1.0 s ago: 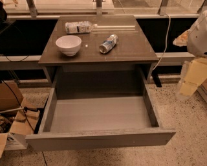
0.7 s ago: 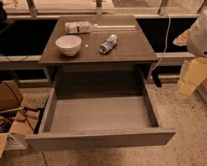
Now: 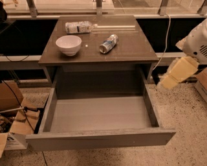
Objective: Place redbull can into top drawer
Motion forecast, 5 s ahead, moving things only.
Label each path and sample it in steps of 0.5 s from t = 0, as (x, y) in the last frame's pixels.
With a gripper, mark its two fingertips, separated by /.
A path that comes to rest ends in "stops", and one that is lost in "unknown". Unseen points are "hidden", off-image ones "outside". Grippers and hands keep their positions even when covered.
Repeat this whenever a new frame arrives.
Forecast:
silver and blue Red Bull can: (109, 44) (109, 44) (109, 44) (109, 44) (109, 44) (109, 44) (109, 44) (109, 44) (109, 44) (110, 42) (105, 41)
robot gripper: (162, 89)/(158, 86) (147, 82)/(144, 78) (132, 74)/(130, 71) (117, 66)/(116, 63) (105, 56)/(105, 53) (96, 49)/(98, 46) (95, 48)/(98, 46) (94, 48)/(99, 45) (93, 49)/(105, 43) (99, 47)/(111, 41) (98, 46)/(108, 42)

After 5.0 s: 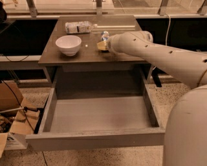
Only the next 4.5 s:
silver and blue Red Bull can: (105, 41) (112, 36) (120, 34) (123, 48) (123, 68) (123, 87) (125, 97) (126, 101) (125, 102) (124, 103)
robot gripper: (98, 46)/(108, 42) (107, 41)/(115, 37) (115, 40)/(123, 35) (119, 53)/(125, 48) (121, 73)/(126, 66) (121, 91)/(126, 85) (121, 100)/(127, 95) (122, 104)/(128, 99) (122, 105)/(127, 100) (120, 106)/(126, 101)

